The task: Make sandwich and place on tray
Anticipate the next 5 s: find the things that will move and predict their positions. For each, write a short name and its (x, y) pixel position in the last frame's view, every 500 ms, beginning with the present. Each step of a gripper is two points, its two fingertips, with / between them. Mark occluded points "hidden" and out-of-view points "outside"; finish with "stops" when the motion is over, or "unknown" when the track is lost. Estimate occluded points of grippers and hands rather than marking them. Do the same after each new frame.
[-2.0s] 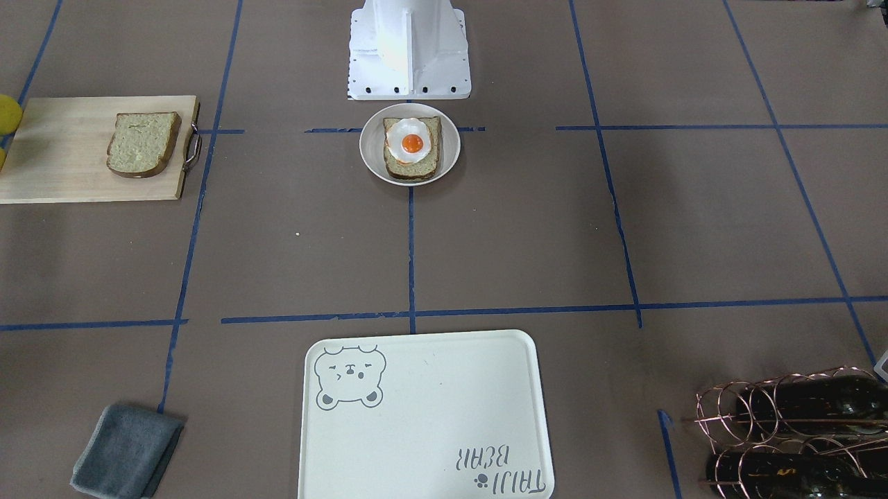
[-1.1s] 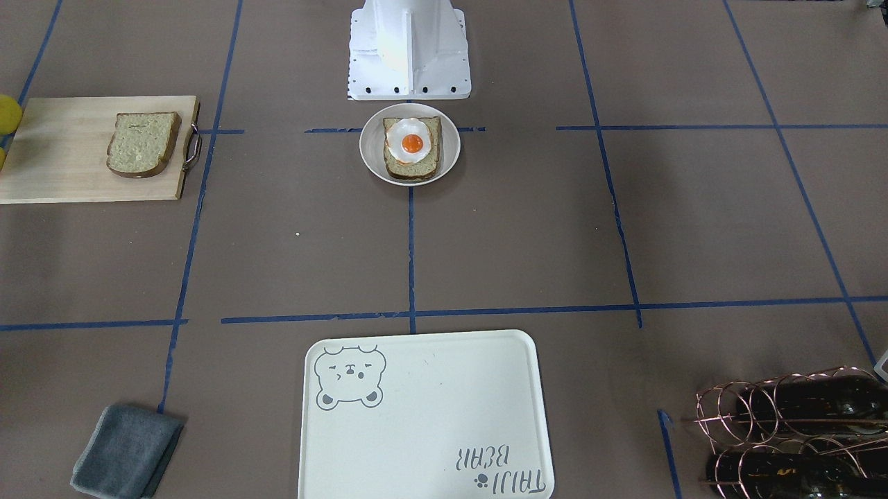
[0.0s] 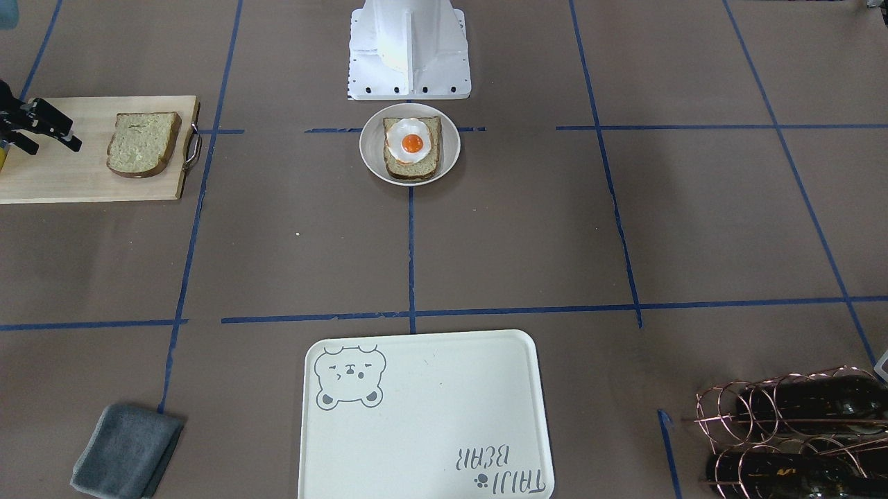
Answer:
plain bread slice: (143, 143) (143, 143) (143, 143) (143, 143) (148, 141) (155, 139) (162, 136) (228, 128) (310, 119) (405, 121) (408, 125)
robot's right gripper: (79, 148)/(39, 152) (126, 145)/(90, 146) (137, 145)/(106, 144) (131, 143)/(106, 141) (131, 143)/(108, 141) (123, 142)/(121, 142) (138, 129)/(136, 129) (201, 116)/(200, 116) (322, 113)/(321, 113) (380, 116)/(379, 116) (391, 123)/(390, 124)

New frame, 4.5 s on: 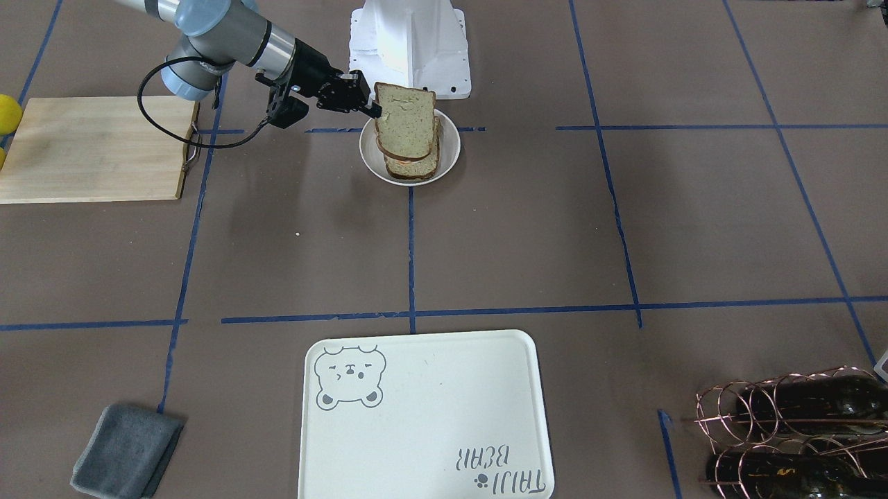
plain bread slice: (405, 121) (408, 125) (411, 130) (415, 134) (415, 134) (415, 134) (415, 134) (415, 134) (411, 134) (406, 133) (392, 151)
round white plate: (409, 144) (409, 144) (409, 144) (409, 144) (409, 144) (409, 144) (409, 144) (409, 144) (406, 144) (403, 143) (390, 161)
egg-topped bread slice: (412, 147) (412, 147) (412, 147) (412, 147) (412, 147) (412, 147) (412, 147) (412, 147) (408, 146) (405, 146) (392, 164)
robot's left gripper: outside outside outside (797, 211)/(752, 194) (607, 166)/(570, 154) (487, 141)/(461, 136) (471, 141)/(452, 137) (463, 140)/(448, 138) (456, 142)/(445, 140) (445, 139)/(441, 138) (428, 140)/(426, 140)
robot's right gripper: (380, 115)/(379, 116) (391, 123)/(390, 124) (391, 127)/(388, 128) (384, 128)/(368, 135) (286, 168)/(266, 172) (205, 188)/(181, 191) (197, 190)/(172, 193) stops

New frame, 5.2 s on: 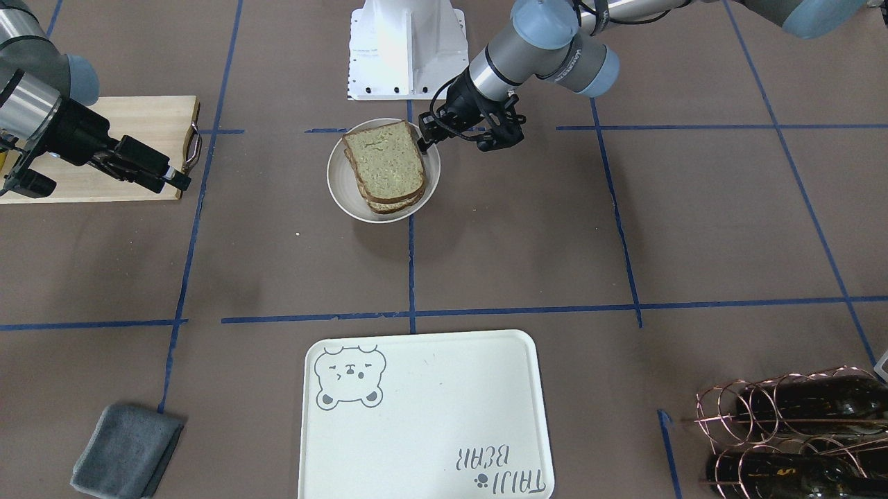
plain bread slice: (384, 161) (390, 247) (396, 332) (415, 370) (427, 398) stops
round white plate: (383, 171) (389, 257) (396, 342) (415, 381) (427, 408) stops
egg-topped bread slice: (386, 175) (392, 260) (399, 344) (417, 381) (428, 408) stops
robot's left gripper: (423, 148)/(421, 149) (407, 210)/(405, 212) (422, 302)/(421, 304) (441, 343)/(439, 345) (441, 355)/(439, 357) (440, 354)/(435, 361) (452, 324)/(439, 339) (513, 251)/(496, 256) (660, 231)/(636, 227) (851, 236)/(818, 227) outside
robot's right gripper: (187, 187)/(163, 190) (182, 182)/(159, 185) (182, 183)/(159, 186) (182, 185)/(159, 188) (182, 185)/(158, 188) (182, 185)/(158, 188) (181, 183)/(157, 186) (135, 203)/(108, 203) (14, 230)/outside outside outside

